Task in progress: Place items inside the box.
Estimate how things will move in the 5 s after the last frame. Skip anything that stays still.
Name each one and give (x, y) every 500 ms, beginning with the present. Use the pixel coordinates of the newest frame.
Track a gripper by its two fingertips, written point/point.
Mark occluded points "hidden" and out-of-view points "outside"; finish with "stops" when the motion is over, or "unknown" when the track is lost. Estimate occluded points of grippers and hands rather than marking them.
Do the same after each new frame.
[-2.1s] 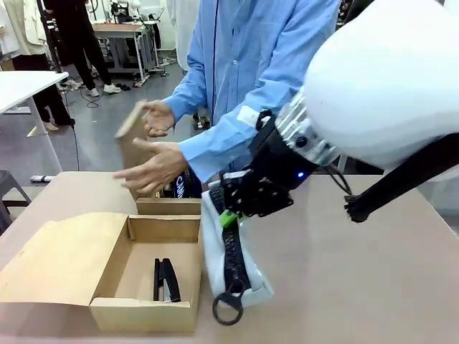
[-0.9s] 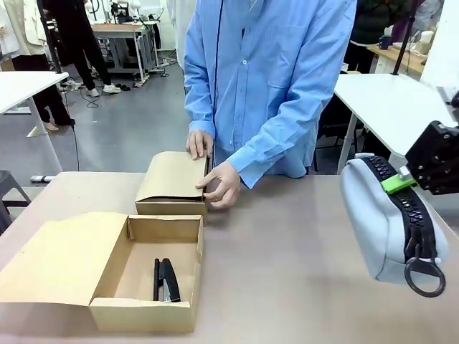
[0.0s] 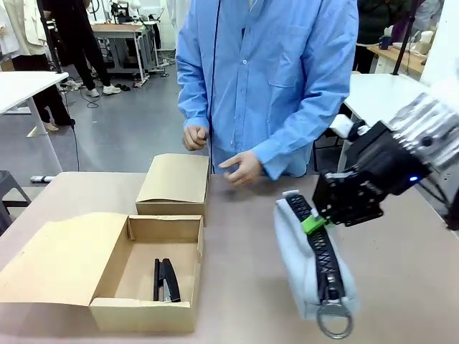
gray zippered pencil case: (316, 259) (293, 244) (232, 243) (171, 242) (163, 248) (162, 256) (154, 262) (141, 257) (144, 262) (164, 265) (163, 264)
robot's right gripper: (311, 230)/(307, 228) (288, 218)/(284, 215) (181, 204)/(176, 202) (164, 212)/(159, 210) (168, 225)/(164, 223) (169, 238)/(165, 236) (157, 239)/(153, 237) (148, 236)/(144, 234) (153, 240)/(149, 237) (171, 247)/(167, 244) (187, 253)/(159, 233)

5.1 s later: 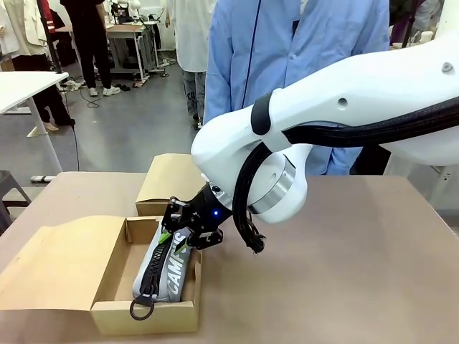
robot's left gripper: outside outside outside outside outside outside outside outside outside (16, 157)/(29, 147) (15, 158)/(28, 147)
robot's right gripper: (186, 253)/(158, 233) (184, 246)/(156, 225) (228, 204)/(206, 168) (266, 206)/(250, 167) (335, 154)/(339, 101) outside outside outside stops

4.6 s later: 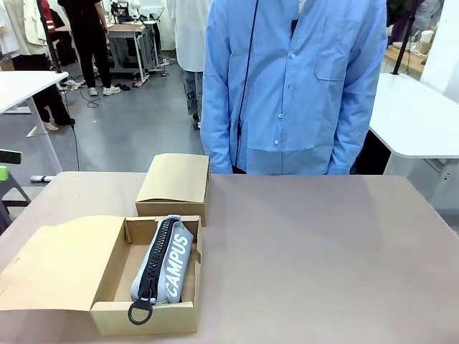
large cardboard box with hinged lid: (106, 274) (106, 274) (106, 274) (106, 274) (106, 274) (106, 274) (105, 272) (105, 261) (110, 253) (127, 255) (137, 260)
robot's left gripper: (15, 158)/(28, 147) (15, 158)/(28, 147) (13, 163)/(26, 148) outside/(13, 200) outside outside/(14, 244) (19, 270)/(44, 245) (19, 242)/(49, 217) (51, 205)/(72, 181) (103, 203)/(115, 179) (101, 205)/(117, 181)

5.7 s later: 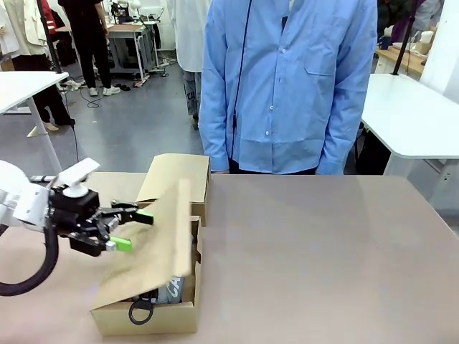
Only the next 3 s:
robot's left gripper: (141, 239)/(161, 214) (155, 253)/(172, 227) (151, 263)/(170, 235) (125, 231)/(148, 202) (16, 161)/(42, 151) (41, 196)/(48, 205) (35, 192)/(41, 202)

